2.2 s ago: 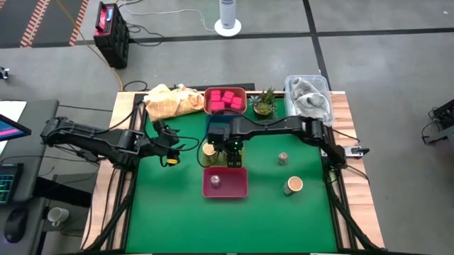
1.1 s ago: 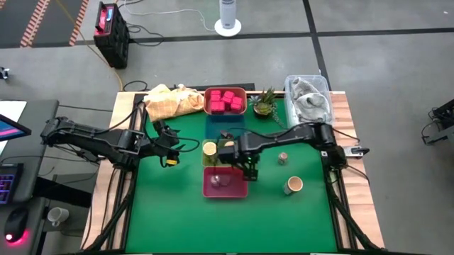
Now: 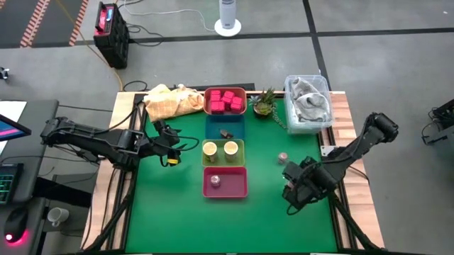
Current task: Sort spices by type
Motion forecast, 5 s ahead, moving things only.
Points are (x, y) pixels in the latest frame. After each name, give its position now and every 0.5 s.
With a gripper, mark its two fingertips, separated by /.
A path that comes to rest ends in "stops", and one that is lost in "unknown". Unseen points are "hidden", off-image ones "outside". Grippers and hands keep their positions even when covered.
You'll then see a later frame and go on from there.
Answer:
tall spice canister with orange-rimmed lid: (293, 186) (292, 186) (283, 175) (274, 164) (245, 148) (223, 146) stops
robot's right gripper: (285, 186)/(296, 171) (286, 191)/(297, 177) (287, 190)/(295, 179) (267, 172)/(273, 160) (245, 158)/(249, 145) (234, 157)/(237, 143) (232, 163)/(235, 148) (248, 160)/(253, 143) (271, 160)/(280, 147) (277, 164)/(286, 153) (276, 164)/(281, 158)

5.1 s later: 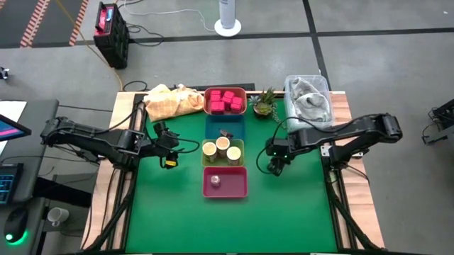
robot's left gripper: (180, 135)/(185, 147) (181, 135)/(185, 147) (180, 135)/(184, 147) (180, 135)/(184, 147) (181, 136)/(185, 148) (189, 146)/(191, 159) (179, 143)/(182, 155) (174, 141)/(177, 153) (174, 145)/(175, 157) (178, 154)/(176, 167) (179, 167)/(174, 180)
robot's right gripper: (272, 165)/(277, 158) (245, 174)/(248, 166) (233, 187)/(233, 177) (232, 188)/(232, 174) (244, 177)/(246, 160) (260, 163)/(264, 150) (277, 146)/(282, 135) (291, 136)/(295, 125) (289, 131)/(293, 120) (285, 138)/(288, 127) (287, 146)/(287, 133)

